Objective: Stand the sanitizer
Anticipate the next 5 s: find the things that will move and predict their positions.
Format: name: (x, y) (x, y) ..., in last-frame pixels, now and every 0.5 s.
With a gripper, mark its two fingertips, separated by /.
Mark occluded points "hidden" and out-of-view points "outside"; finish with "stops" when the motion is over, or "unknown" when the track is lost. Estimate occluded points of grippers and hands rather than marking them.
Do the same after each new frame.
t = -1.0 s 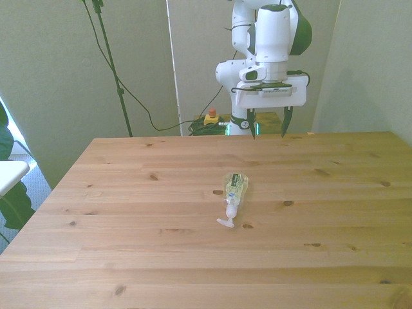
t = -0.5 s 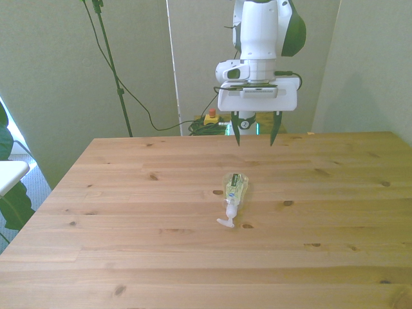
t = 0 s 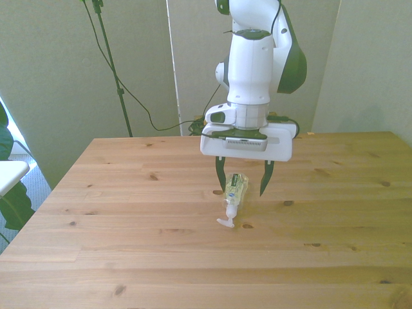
clear sanitizer pump bottle: (234, 196) (234, 196) (234, 196) (234, 196) (232, 195) (234, 195) (247, 183) (247, 182) (245, 187) stops
robot gripper: (224, 192)/(260, 196) (215, 208)/(251, 213) (209, 218)/(243, 224) (211, 220)/(237, 225) (218, 220)/(230, 223) (222, 218)/(232, 221) (236, 181)/(248, 182) (237, 169)/(248, 171) (238, 171)/(248, 174) (238, 169)/(247, 173) (236, 168)/(255, 174)

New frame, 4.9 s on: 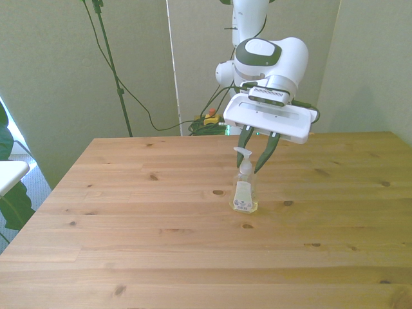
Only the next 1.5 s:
robot gripper: (238, 168)/(254, 173) (229, 167)/(258, 177) (233, 169)/(270, 178) (242, 167)/(278, 173)

